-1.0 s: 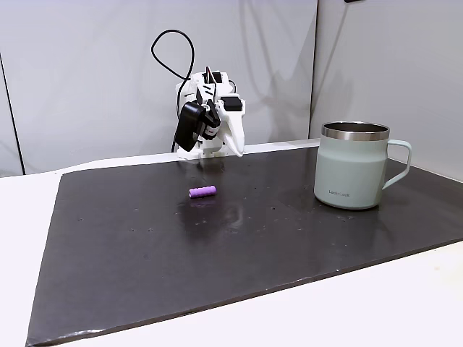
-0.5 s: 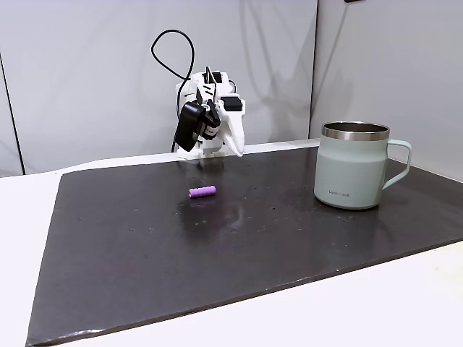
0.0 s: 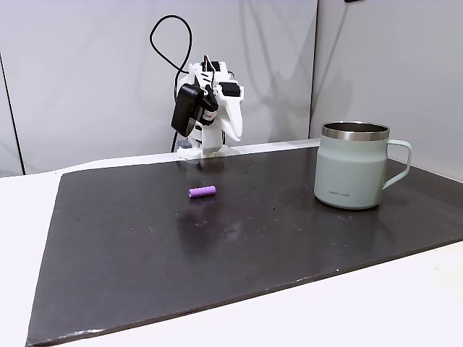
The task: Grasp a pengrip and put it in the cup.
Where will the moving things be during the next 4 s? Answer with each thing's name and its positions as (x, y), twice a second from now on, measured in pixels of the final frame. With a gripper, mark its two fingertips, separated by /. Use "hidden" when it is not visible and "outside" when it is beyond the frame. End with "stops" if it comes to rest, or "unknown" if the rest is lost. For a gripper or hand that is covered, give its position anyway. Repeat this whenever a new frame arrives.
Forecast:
purple pen grip: (202, 192) (202, 192) (202, 192) (202, 192) (201, 189) (222, 163) (273, 102) (324, 85) (346, 90)
white robot gripper: (239, 141)/(236, 139) (226, 145)/(223, 145) (216, 161)/(213, 163) (207, 180)/(204, 178) (202, 189)/(200, 185) (222, 165)/(219, 161) (274, 103)/(269, 100) (325, 86)/(317, 85) (348, 91)/(340, 90)

